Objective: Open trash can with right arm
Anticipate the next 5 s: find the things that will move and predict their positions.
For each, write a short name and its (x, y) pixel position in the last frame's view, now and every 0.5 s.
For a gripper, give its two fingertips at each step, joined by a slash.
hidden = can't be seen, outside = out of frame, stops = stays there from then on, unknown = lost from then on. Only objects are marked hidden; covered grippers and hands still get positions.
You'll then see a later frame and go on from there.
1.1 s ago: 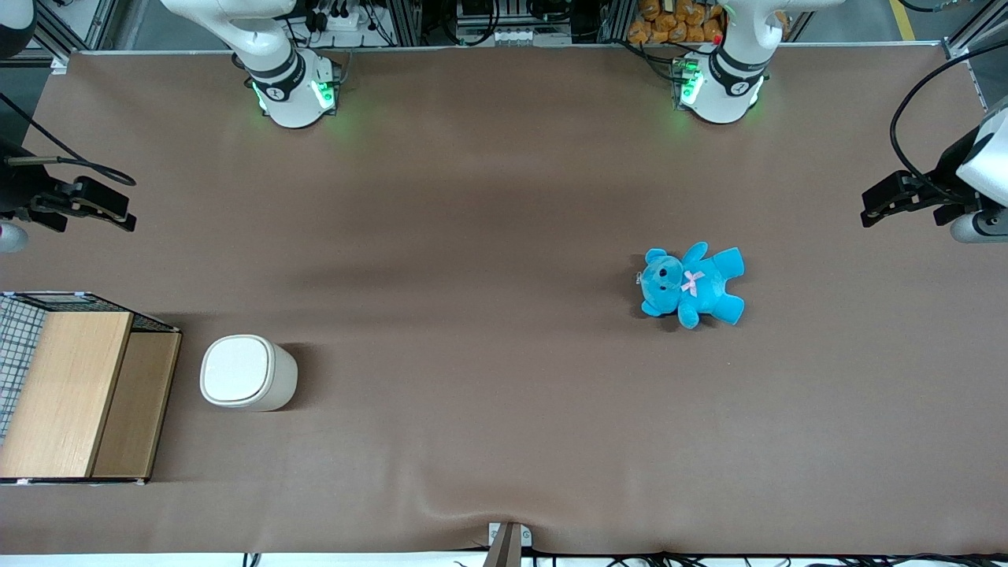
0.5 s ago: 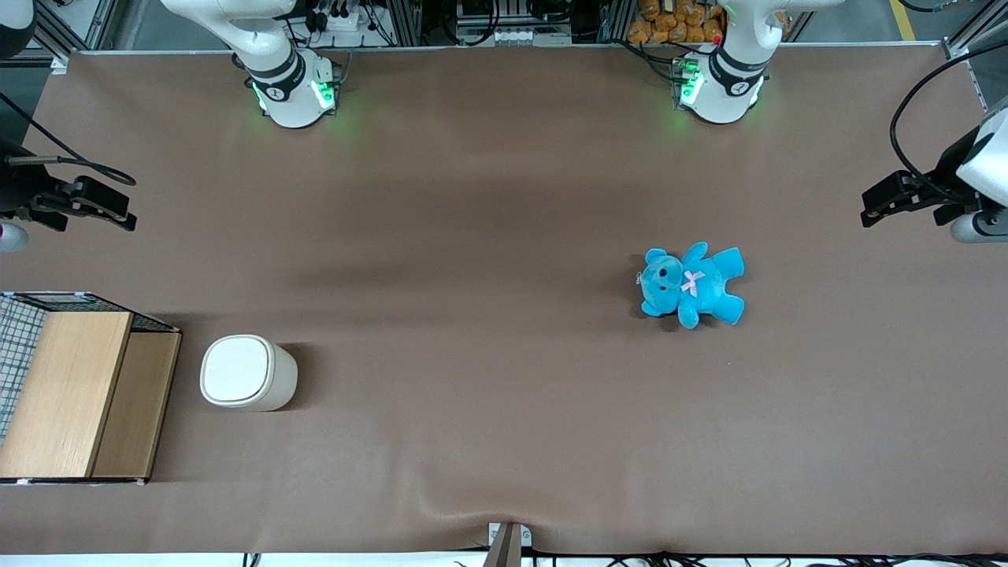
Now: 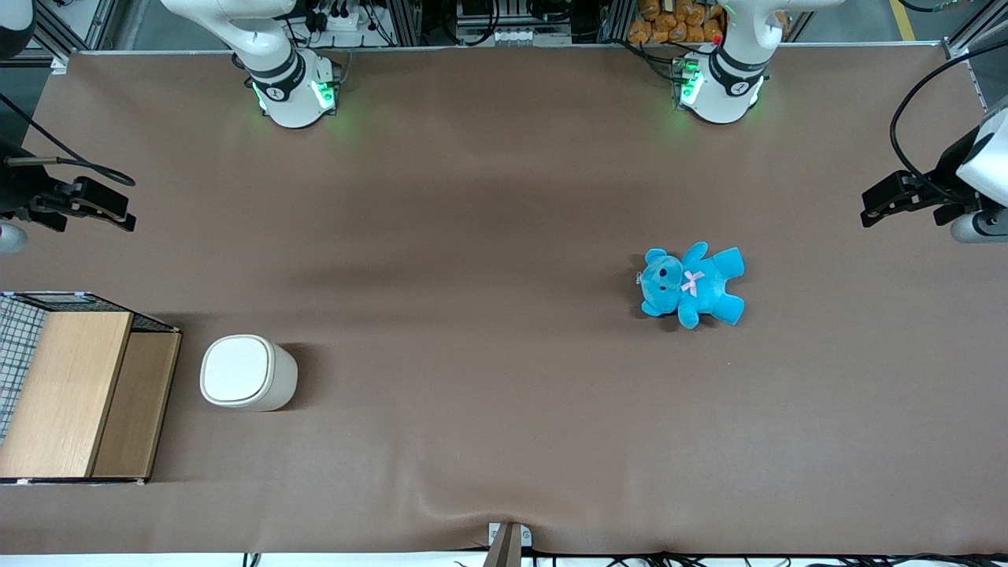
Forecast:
gripper: (69, 227)/(132, 226) (102, 287)/(159, 287) (159, 334)/(176, 333) (201, 353)/(202, 353) (213, 365)/(214, 365) (216, 366)/(216, 366) (215, 366)/(215, 366) (216, 366)/(216, 366) (188, 352)/(192, 352) (126, 324)/(169, 322) (53, 241)/(116, 239)

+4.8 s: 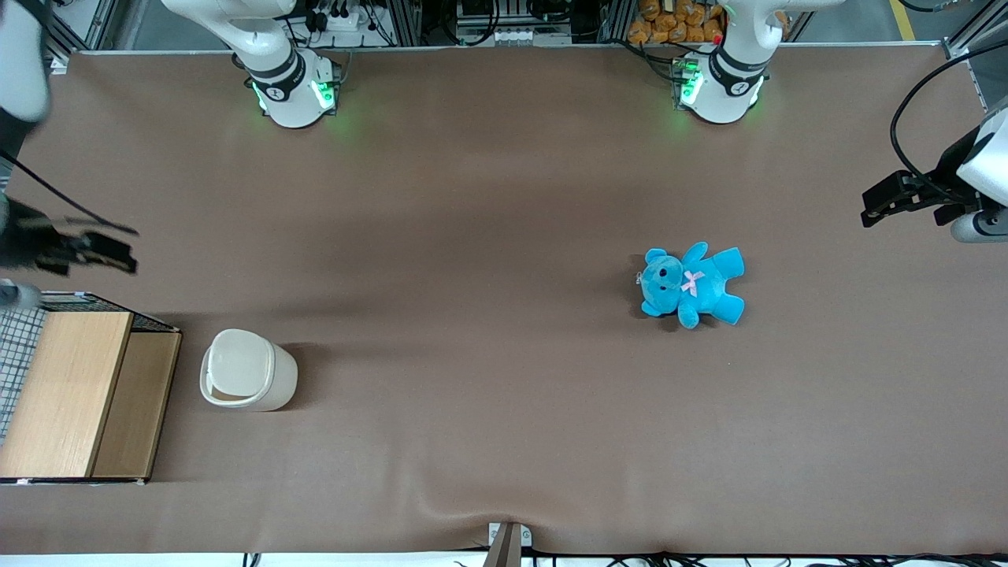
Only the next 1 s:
gripper: (72, 270)/(133, 268) (37, 200)/(103, 197) (29, 169)/(95, 171)

